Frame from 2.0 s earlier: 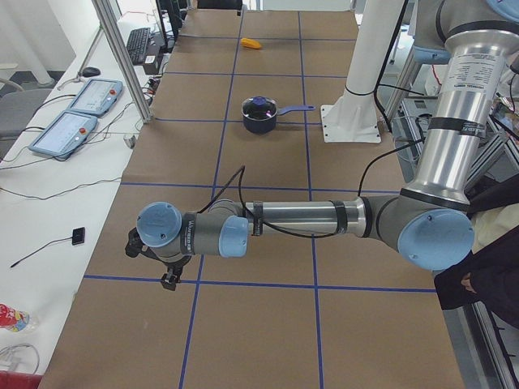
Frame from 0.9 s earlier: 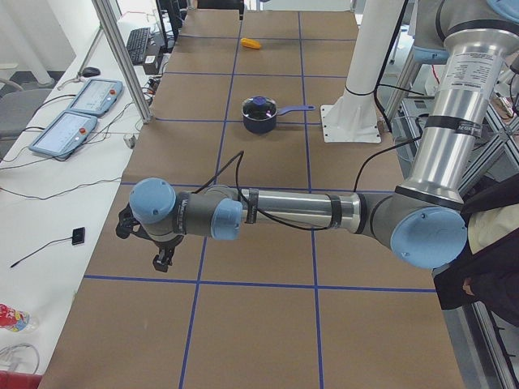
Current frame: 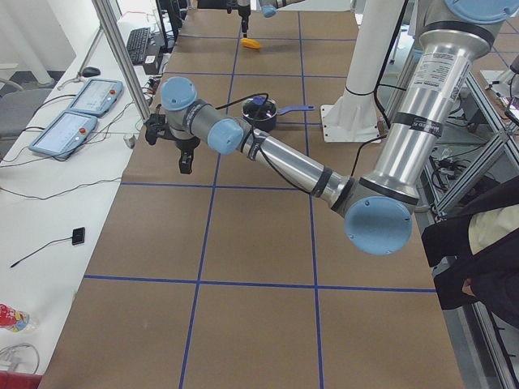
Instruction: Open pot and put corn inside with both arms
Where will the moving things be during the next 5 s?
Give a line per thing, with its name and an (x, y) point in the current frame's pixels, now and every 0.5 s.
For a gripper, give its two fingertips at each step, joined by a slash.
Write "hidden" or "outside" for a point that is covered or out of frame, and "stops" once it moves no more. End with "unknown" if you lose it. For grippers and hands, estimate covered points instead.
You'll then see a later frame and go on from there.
yellow corn cob: (251, 44) (251, 44) (251, 44) (251, 44) (251, 44) (251, 44) (247, 41) (237, 34) (227, 27) (221, 22) (220, 20)
robot's left gripper: (188, 173)/(193, 149) (204, 139)/(206, 117) (221, 120)/(221, 101) (231, 113)/(231, 95) (232, 112)/(232, 94) (234, 112)/(234, 94) (235, 110)/(235, 92) (243, 104)/(242, 88) (252, 105)/(252, 90) (259, 105)/(259, 92) (261, 107)/(261, 95)
robot's right gripper: (246, 37)/(247, 30) (247, 40)/(249, 33) (248, 42)/(249, 34) (248, 44)/(250, 36) (248, 46)/(250, 39) (248, 46)/(249, 41) (246, 46)/(247, 43) (235, 41)/(236, 38) (224, 31)/(225, 28) (218, 23)/(219, 20) (217, 22)/(218, 19)

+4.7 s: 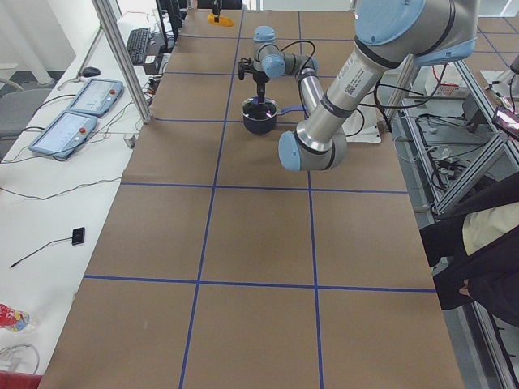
glass pot lid with blue knob: (259, 107) (259, 107) (259, 107) (256, 104) (253, 101) (249, 113) (245, 127) (235, 160) (235, 183) (238, 201) (240, 211)
yellow corn cob: (220, 20) (220, 20) (220, 20) (219, 20) (219, 19) (223, 32) (228, 45) (244, 69) (252, 84) (257, 96) (258, 104)
robot's left gripper: (260, 107)/(260, 94) (261, 107)/(261, 95) (261, 107)/(261, 96) (259, 107)/(260, 99) (255, 102)/(255, 94) (249, 113)/(251, 104) (241, 134)/(246, 125) (233, 162)/(239, 152) (228, 189)/(235, 178) (236, 207)/(243, 196) (238, 211)/(245, 199)
robot's right gripper: (217, 22)/(218, 19) (217, 22)/(218, 19) (217, 22)/(218, 19) (217, 22)/(218, 19) (216, 22)/(218, 19) (217, 30)/(219, 28) (227, 53)/(230, 50) (239, 72)/(242, 69) (252, 89)/(254, 85) (255, 99)/(257, 95) (253, 105)/(255, 100)

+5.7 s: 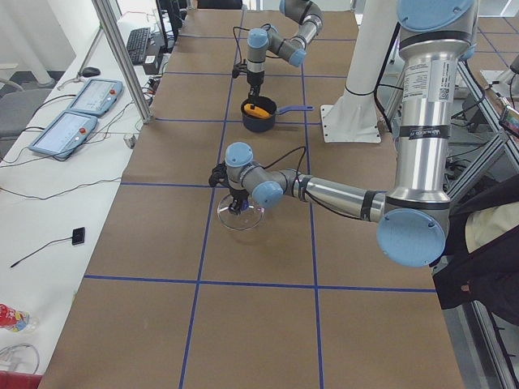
glass pot lid with blue knob: (240, 212) (240, 215) (239, 218) (239, 220) (239, 222) (239, 224) (239, 224) (239, 224) (239, 224) (239, 224) hidden
robot's left gripper: (238, 213)/(244, 201) (238, 216)/(245, 204) (236, 220)/(243, 208) (235, 223)/(242, 211) (235, 223)/(242, 211) (232, 220)/(242, 204) (220, 215)/(231, 195) (197, 232)/(213, 211) (188, 259)/(207, 236) (186, 277)/(206, 253) (186, 284)/(206, 258)
robot's right gripper: (252, 109)/(254, 104) (248, 106)/(253, 98) (245, 102)/(250, 94) (245, 102)/(249, 94) (244, 101)/(249, 93) (239, 95)/(244, 88) (223, 68)/(228, 62) (215, 40)/(218, 34) (220, 24)/(222, 18) (230, 18)/(232, 12) (233, 15)/(234, 9)

